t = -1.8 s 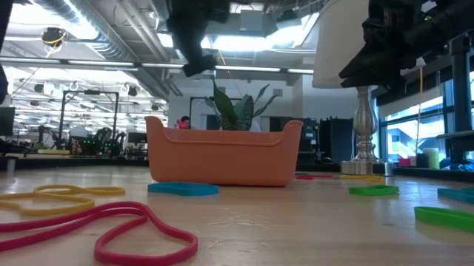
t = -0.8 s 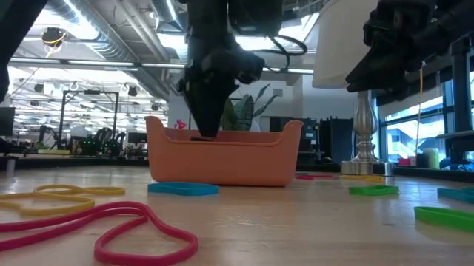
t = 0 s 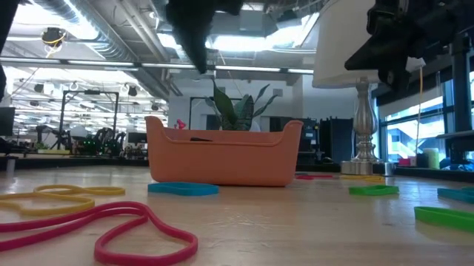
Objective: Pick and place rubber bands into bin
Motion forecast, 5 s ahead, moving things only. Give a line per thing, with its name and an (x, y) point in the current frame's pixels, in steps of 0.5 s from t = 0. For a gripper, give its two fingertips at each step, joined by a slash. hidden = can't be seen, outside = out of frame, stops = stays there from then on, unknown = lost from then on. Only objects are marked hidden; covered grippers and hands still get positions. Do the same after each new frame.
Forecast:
blue rubber band: hidden hidden hidden hidden hidden hidden hidden (232, 106) (229, 137) (229, 129) hidden
robot's left gripper: (203, 74)/(204, 74) (130, 86)/(130, 86) (99, 102)/(99, 102) (96, 106)/(96, 106) (101, 103)/(101, 103) (105, 102)/(104, 101) (106, 102)/(105, 101) (103, 101)/(103, 101) (101, 101)/(101, 101) (101, 101)/(101, 101) (98, 91)/(98, 91)
robot's right gripper: (345, 66)/(345, 68) (373, 82)/(373, 82) (465, 135)/(469, 135) outside outside (452, 145)/(452, 145) (336, 23)/(336, 23) (241, 59)/(241, 59) (234, 135)/(237, 135) (223, 108)/(238, 113) (261, 96)/(271, 99)

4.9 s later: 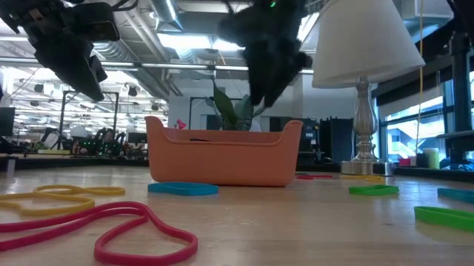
yellow rubber band: (58, 199) (58, 199) (58, 199) (68, 187) (93, 156) (118, 125) (169, 68) (222, 87) (225, 124) hidden hidden
robot's left gripper: (100, 101)/(100, 100) (101, 69)/(101, 69) (108, 99)/(108, 99) (89, 184)/(90, 185) (73, 198)/(73, 199) (115, 74)/(115, 74) (187, 14)/(187, 14) (221, 51)/(221, 51) (231, 110)/(231, 110) (226, 108)/(224, 106) (216, 51)/(213, 47)
robot's right gripper: (253, 107)/(266, 109) (343, 81)/(346, 87) (398, 112)/(400, 119) (413, 119)/(411, 126) (415, 119)/(413, 126) (415, 119)/(412, 125) (408, 113)/(406, 120) (389, 109)/(390, 116) (388, 108)/(389, 115) (388, 109)/(389, 116) (352, 94)/(353, 100)

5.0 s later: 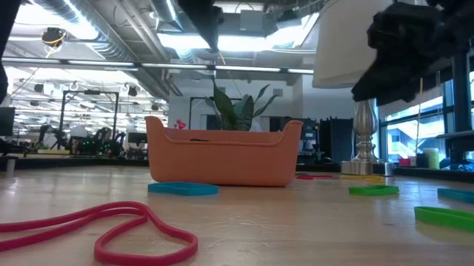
orange plastic bin: (224, 156) (224, 156) (224, 156) (224, 156) (220, 151) (208, 136) (221, 156) stops
red rubber band: (313, 177) (313, 177) (313, 177) (313, 177) (313, 176) (310, 169) (304, 133) (286, 85) (261, 106) (236, 126) (221, 138)
robot's left gripper: (216, 51)/(213, 47) (182, 82)/(180, 79) (159, 98)/(157, 96) (157, 99)/(155, 97) (157, 99)/(155, 97) (157, 99)/(156, 96) (171, 89)/(172, 85) (172, 87)/(172, 83) (172, 86)/(171, 82) (164, 87)/(162, 84) (162, 84)/(159, 81)
robot's right gripper: (352, 94)/(353, 100) (359, 137)/(372, 137) (368, 154)/(397, 158) (319, 142)/(339, 147) (292, 180)/(310, 182) (300, 184)/(304, 184) (300, 121)/(300, 121) (285, 51)/(285, 51) (242, 42)/(242, 42) (219, 124)/(219, 124) (215, 128)/(225, 132)

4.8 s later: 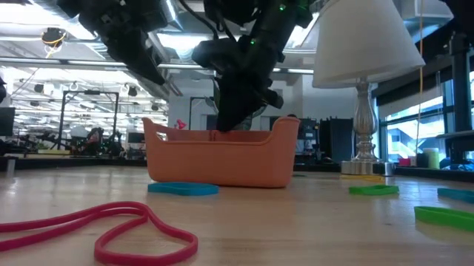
orange plastic bin: (221, 156) (221, 156) (221, 156) (221, 156) (221, 156) (214, 155) stops
blue rubber band: (183, 189) (183, 189) (183, 189) (183, 189) (183, 189) (182, 189) (180, 163) (199, 108) hidden hidden hidden
robot's left gripper: (163, 84)/(159, 81) (162, 85)/(158, 82) (154, 78)/(150, 75) (166, 65)/(161, 61) (170, 146)/(165, 146) (168, 200)/(164, 203) (177, 177)/(177, 177) (194, 57)/(194, 57) (216, 116)/(216, 116) (218, 181)/(218, 181) (217, 186)/(217, 186)
robot's right gripper: (218, 131)/(222, 132) (218, 107)/(229, 113) (293, 54)/(296, 57) (390, 79)/(390, 83) (427, 92)/(425, 96) (450, 83)/(445, 89) (456, 79)/(451, 85) (456, 80)/(451, 85) (447, 77)/(442, 83) (443, 77)/(439, 82) (440, 77)/(436, 82)

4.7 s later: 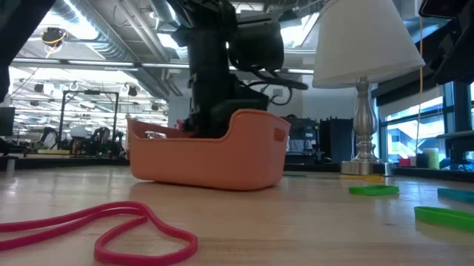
dark green rubber band: (292, 175) (292, 175) (292, 175) (292, 175) (292, 175) (292, 175) (292, 175) (292, 175) (292, 175) (289, 174) (284, 141)
robot's left gripper: (216, 187)/(216, 188) (217, 186)/(217, 186) (214, 184)/(220, 183) (218, 165)/(226, 164) (205, 155)/(224, 154) (204, 101)/(215, 98) (176, 101)/(176, 101) (165, 84)/(165, 84) (156, 58)/(156, 58) stops
robot's right gripper: (443, 77)/(438, 82) (440, 77)/(436, 82) (440, 77)/(436, 82) (440, 77)/(435, 82) (440, 77)/(435, 82) (405, 58)/(403, 64) (311, 39)/(312, 44) (288, 115)/(293, 116) (273, 158)/(291, 159) (283, 184)/(296, 184) (290, 169)/(290, 170)

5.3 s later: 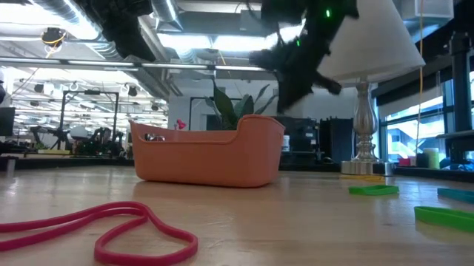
orange plastic bin: (208, 154) (208, 154) (209, 155) (209, 155) (218, 155) (224, 155) stops
dark green rubber band: (281, 120) (233, 58) hidden hidden hidden hidden hidden hidden hidden hidden hidden
robot's left gripper: (154, 61)/(154, 61) (153, 62)/(153, 62) (154, 62)/(154, 62) (153, 63)/(153, 63) (153, 63)/(153, 63) (153, 63)/(153, 63) (153, 63)/(153, 63) (152, 64)/(152, 63) (158, 43)/(158, 43) (203, 19)/(203, 19) (180, 66)/(179, 64)
robot's right gripper: (278, 119)/(279, 119) (231, 49)/(231, 49) (230, 109)/(230, 109) (258, 145)/(258, 145) (258, 145)/(258, 145) (249, 135)/(250, 136) (225, 103)/(233, 109) (271, 76)/(273, 79) (361, 76)/(362, 78) (394, 79)/(394, 81) (401, 79)/(400, 81)

